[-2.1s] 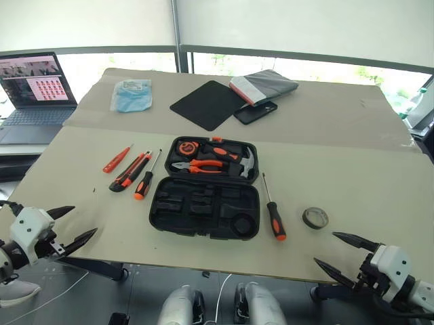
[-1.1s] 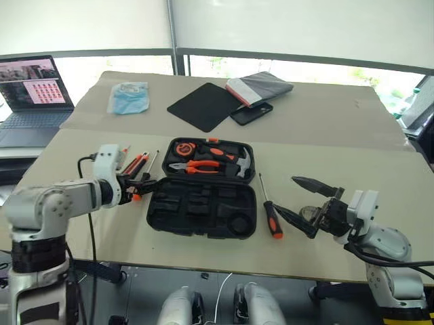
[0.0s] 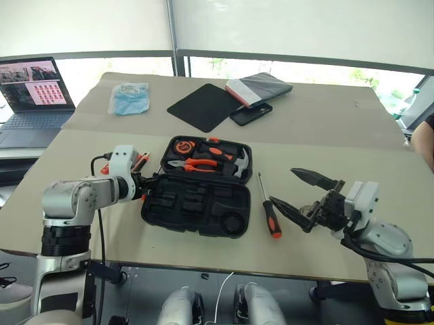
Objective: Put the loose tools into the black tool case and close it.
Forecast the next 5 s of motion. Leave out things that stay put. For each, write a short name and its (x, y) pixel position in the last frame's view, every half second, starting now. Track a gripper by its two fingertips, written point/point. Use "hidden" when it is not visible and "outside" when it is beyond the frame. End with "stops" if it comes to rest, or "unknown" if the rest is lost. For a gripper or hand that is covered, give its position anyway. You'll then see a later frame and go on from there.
black tool case: (200, 188) (201, 188) (201, 188) (204, 188) (212, 188) (209, 187) (211, 187) (211, 187) (211, 187) (212, 187) (215, 188)
short black and orange screwdriver: (153, 179) (153, 179) (154, 179) (156, 179) (161, 178) (166, 177) (189, 181) (204, 188) (205, 185) (205, 185) (209, 187)
left gripper: (155, 177)/(159, 179) (156, 176)/(161, 179) (153, 179)/(163, 183) (155, 179)/(165, 186) (164, 176)/(168, 178) (168, 177)/(169, 182) (189, 181)/(186, 191) (202, 184)/(200, 190) (204, 182)/(202, 187) (205, 178)/(204, 184) (207, 182)/(206, 189)
right gripper: (290, 169)/(269, 196) (288, 171)/(267, 198) (284, 175)/(264, 201) (281, 178)/(261, 204) (281, 179)/(261, 206) (282, 179)/(263, 208) (283, 174)/(267, 207) (277, 176)/(262, 209) (275, 179)/(260, 210) (274, 182)/(259, 213) (283, 191)/(266, 219)

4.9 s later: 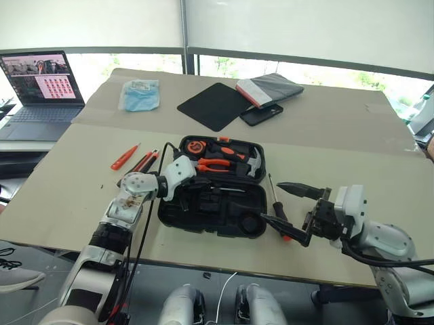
black tool case: (215, 188) (213, 188) (211, 188) (211, 188) (211, 188) (205, 188) (205, 188) (205, 188) (205, 190) stops
short black and orange screwdriver: (209, 187) (207, 188) (205, 188) (205, 188) (205, 188) (199, 189) stops
long black and orange screwdriver: (273, 210) (273, 210) (273, 210) (273, 210) (280, 201) (245, 165) (213, 199) (220, 196) (214, 198) stops
orange voltage tester pen: (123, 158) (123, 158) (119, 160) (119, 160) (119, 160) (113, 161) stops
orange and black utility knife: (136, 170) (136, 170) (133, 172) (133, 172) (133, 172) (128, 173) stops
left gripper: (211, 180)/(210, 184) (194, 188)/(191, 209) (180, 193)/(179, 226) (184, 192)/(184, 227) (185, 189)/(186, 225) (176, 181)/(182, 215) (146, 192)/(157, 221) (146, 186)/(159, 214) (145, 188)/(159, 215) (142, 188)/(156, 214) (130, 191)/(146, 214)
right gripper: (276, 184)/(260, 215) (313, 218)/(290, 238) (336, 230)/(307, 242) (301, 220)/(282, 232) (292, 214)/(279, 218) (258, 170)/(253, 179) (231, 194)/(230, 202) (235, 191)/(235, 199) (227, 184)/(229, 194) (219, 175)/(219, 194) (207, 186)/(208, 191)

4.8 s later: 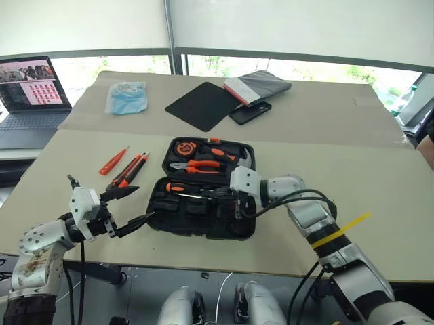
orange voltage tester pen: (113, 161) (106, 164) (116, 160) (116, 160) (111, 160) (110, 160) (142, 176) (175, 193) (187, 199) stops
left gripper: (140, 187)/(155, 212) (115, 196)/(134, 218) (37, 221)/(67, 221) (72, 156)/(99, 157) (111, 161)/(124, 163) (110, 161)/(115, 162) (140, 176)/(142, 179) (170, 190)/(169, 195) (181, 195)/(180, 201) (181, 195)/(180, 202) (189, 190)/(187, 196)
right gripper: (207, 192)/(209, 196) (207, 179)/(207, 184) (263, 179)/(253, 198) (248, 152)/(230, 186) (245, 146)/(226, 181) (249, 146)/(227, 180) (254, 164)/(236, 199) (259, 182)/(246, 218) (261, 190)/(250, 226) (261, 189)/(249, 225) (257, 188)/(246, 224)

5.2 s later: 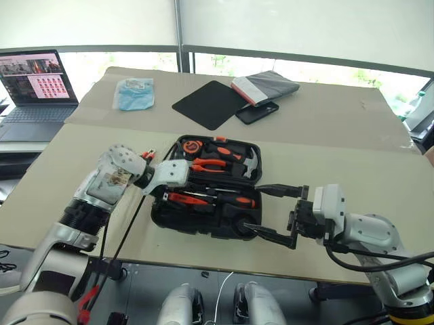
orange and black utility knife: (132, 172) (132, 172) (132, 172) (132, 172) (132, 172) (132, 172) (132, 171) (132, 165) (148, 165) (192, 219) (192, 217)
left gripper: (194, 186)/(191, 192) (193, 192)/(190, 197) (193, 194)/(190, 198) (193, 197)/(191, 201) (122, 171)/(134, 184) (57, 205)/(84, 211) (111, 157)/(133, 167) (122, 159)/(137, 165) (146, 159)/(153, 170) (190, 210)/(184, 223) (191, 209)/(185, 222)
right gripper: (254, 188)/(243, 224) (254, 188)/(243, 222) (256, 192)/(244, 225) (259, 190)/(246, 222) (279, 186)/(264, 216) (289, 194)/(277, 227) (271, 171)/(256, 207) (267, 172)/(253, 208) (268, 180)/(256, 216) (268, 197)/(260, 237) (267, 195)/(259, 235)

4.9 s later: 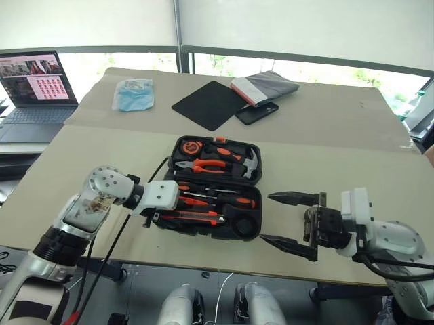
orange and black utility knife: (191, 217) (195, 219) (198, 221) stops
roll of black tape: (315, 217) (315, 217) (315, 217) (315, 217) (315, 217) (315, 217) (315, 217) (320, 219) (321, 220) (269, 200) (254, 221)
left gripper: (190, 209)/(184, 222) (195, 207)/(188, 223) (203, 192)/(191, 219) (202, 206)/(198, 212) (203, 211)/(199, 217) (204, 215)/(200, 221) (179, 199)/(179, 223) (181, 192)/(182, 225) (189, 191)/(190, 227) (188, 196)/(189, 232) (184, 199)/(186, 235)
right gripper: (267, 196)/(259, 236) (266, 194)/(258, 232) (268, 195)/(258, 230) (270, 196)/(259, 229) (277, 197)/(264, 229) (294, 201)/(279, 231) (340, 223)/(321, 251) (339, 220)/(321, 244) (320, 217)/(313, 230) (266, 204)/(262, 210) (254, 224)/(249, 232)

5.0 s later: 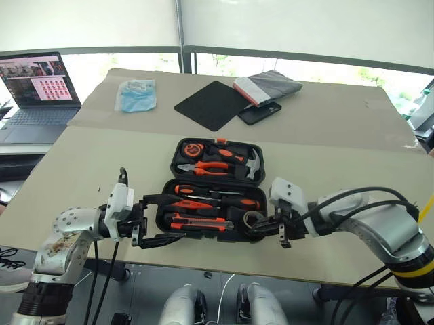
black tool case: (215, 191) (215, 191) (215, 191) (219, 192) (227, 197) (231, 201) (234, 204) (234, 204) (232, 205) (229, 207) (224, 218)
short black and orange screwdriver: (209, 191) (209, 191) (209, 191) (212, 192) (220, 196) (224, 200) (227, 204) (227, 204) hidden hidden hidden
long black and orange screwdriver: (224, 201) (224, 201) (224, 201) (229, 203) (237, 207) (241, 211) (244, 215) (244, 215) (242, 213) (240, 210) hidden
orange voltage tester pen: (191, 204) (191, 204) (191, 204) (195, 206) (203, 210) (207, 214) (210, 217) (210, 217) (208, 216) (204, 214) hidden
orange and black utility knife: (200, 223) (200, 223) (200, 223) (204, 225) (212, 230) (216, 234) (219, 238) (219, 238) (217, 236) (214, 233) hidden
roll of black tape: (254, 221) (251, 227) (251, 227) (255, 229) (264, 234) (269, 240) (273, 244) (273, 244) (271, 241) (267, 236) hidden
left gripper: (184, 199)/(186, 235) (180, 198)/(184, 232) (133, 167)/(142, 173) (159, 174)/(163, 179) (185, 182)/(186, 186) (182, 176)/(185, 180) (184, 165)/(186, 169) (198, 167)/(199, 171) (195, 173)/(196, 179) (180, 181)/(181, 190) (159, 205)/(164, 219)
right gripper: (254, 224)/(249, 232) (250, 227)/(248, 251) (281, 182)/(272, 202) (275, 189)/(272, 201) (276, 198)/(277, 203) (285, 193)/(285, 196) (292, 185)/(291, 188) (277, 184)/(278, 187) (278, 187)/(276, 192) (285, 195)/(280, 204) (292, 198)/(285, 215)

